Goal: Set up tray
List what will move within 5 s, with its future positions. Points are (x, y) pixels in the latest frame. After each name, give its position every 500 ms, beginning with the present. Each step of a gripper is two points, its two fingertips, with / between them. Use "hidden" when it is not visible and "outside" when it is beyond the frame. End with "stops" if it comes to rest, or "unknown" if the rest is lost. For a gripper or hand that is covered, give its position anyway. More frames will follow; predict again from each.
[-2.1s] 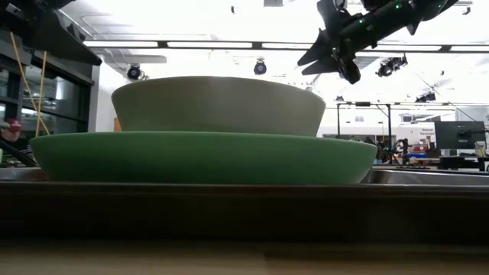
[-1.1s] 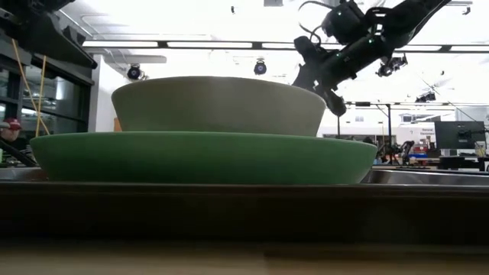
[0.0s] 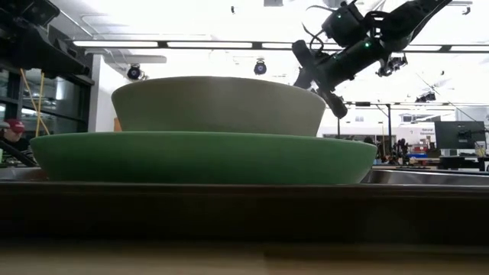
robot's right gripper: (283, 101)/(288, 107) (291, 116)/(297, 121) (287, 142)/(294, 148) (278, 156)/(284, 160) (283, 157)/(290, 159) (288, 165)/(295, 167) (284, 174)/(292, 176) (286, 173)/(294, 174) (288, 167)/(296, 168) (288, 179)/(295, 180) (288, 180)/(294, 181)

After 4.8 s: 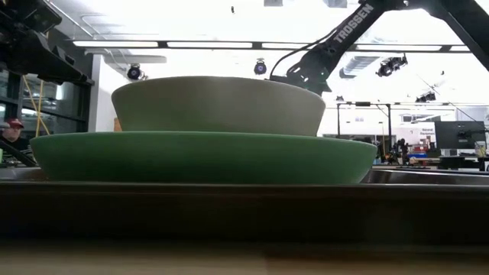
robot's right gripper: (288, 180)/(295, 181) (289, 180)/(292, 181) (290, 180)/(290, 180) (294, 181)/(294, 181) (297, 176)/(297, 176) (303, 173)/(303, 173) (292, 164)/(292, 164) (290, 160)/(290, 160) (288, 150)/(288, 150) (290, 138)/(290, 138) (292, 133)/(292, 133)

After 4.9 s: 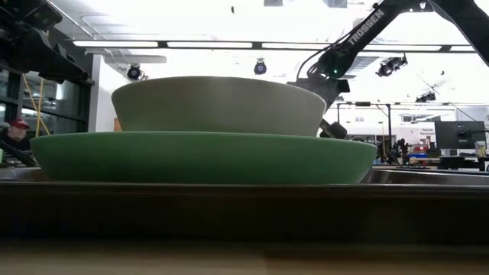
red cloth napkin: hidden hidden (319, 119) (320, 114) (324, 108) (330, 102) (339, 93) (350, 84) (362, 76) (367, 76) (374, 76)
robot's right gripper: (292, 135)/(292, 135) (293, 124)/(293, 124) (300, 103)/(300, 103) (304, 84)/(304, 84) (307, 83)/(307, 83) (313, 71)/(313, 71) (322, 65)/(322, 65) (332, 51)/(332, 51) (346, 40)/(346, 40) (349, 40)/(349, 40) (354, 39)/(354, 39)

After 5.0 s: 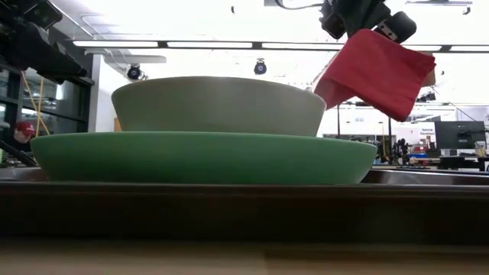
red cloth napkin: (374, 76) (374, 89) (385, 89) (393, 89) (399, 102) (406, 120) (401, 119) (420, 137) (435, 147) (446, 152) (449, 160)
robot's right gripper: (354, 39)/(354, 39) (354, 49)/(354, 49) (360, 44)/(360, 44) (367, 40)/(367, 40) (372, 48)/(372, 48) (372, 72)/(372, 72) (370, 67)/(370, 67) (390, 81)/(390, 81) (410, 109)/(410, 109) (438, 111)/(438, 111) (439, 125)/(439, 125)

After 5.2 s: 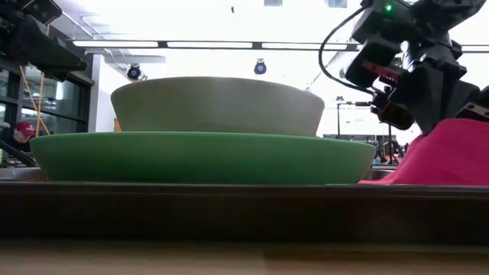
red cloth napkin: (449, 164) (447, 169) (445, 172) (445, 175) (441, 180) stops
robot's left gripper: (88, 67)/(80, 61) (88, 67)/(80, 61) (88, 67)/(80, 61) (88, 67)/(80, 61) (88, 67)/(80, 61) (88, 67)/(80, 60) (88, 66)/(81, 59) (88, 66)/(81, 59) (88, 64)/(81, 57) (90, 57)/(83, 49) (92, 53)/(84, 44)
robot's right gripper: (430, 134)/(430, 134) (423, 149)/(423, 149) (413, 156)/(413, 156) (415, 165)/(415, 165) (404, 180)/(404, 180) (406, 181)/(406, 181) (396, 175)/(405, 178) (402, 170)/(425, 178) (393, 144)/(416, 153) (366, 100)/(383, 111) (345, 85)/(356, 98)

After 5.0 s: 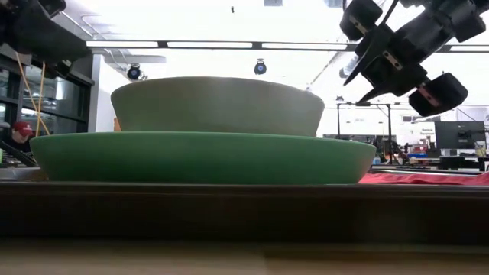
robot's left gripper: (92, 53)/(84, 44) (92, 65)/(84, 57) (91, 66)/(84, 58) (94, 67)/(86, 59) (93, 67)/(86, 60) (93, 68)/(86, 62) (87, 69)/(79, 61) (62, 73)/(51, 60) (60, 75)/(52, 62) (54, 83)/(51, 69) (43, 64)/(42, 55)
robot's right gripper: (345, 85)/(356, 98) (337, 96)/(345, 108) (357, 79)/(363, 90) (372, 78)/(377, 88) (368, 94)/(372, 104) (369, 102)/(372, 113) (370, 101)/(372, 111) (370, 102)/(372, 111) (371, 101)/(373, 111) (372, 103)/(374, 113) (370, 105)/(373, 114)

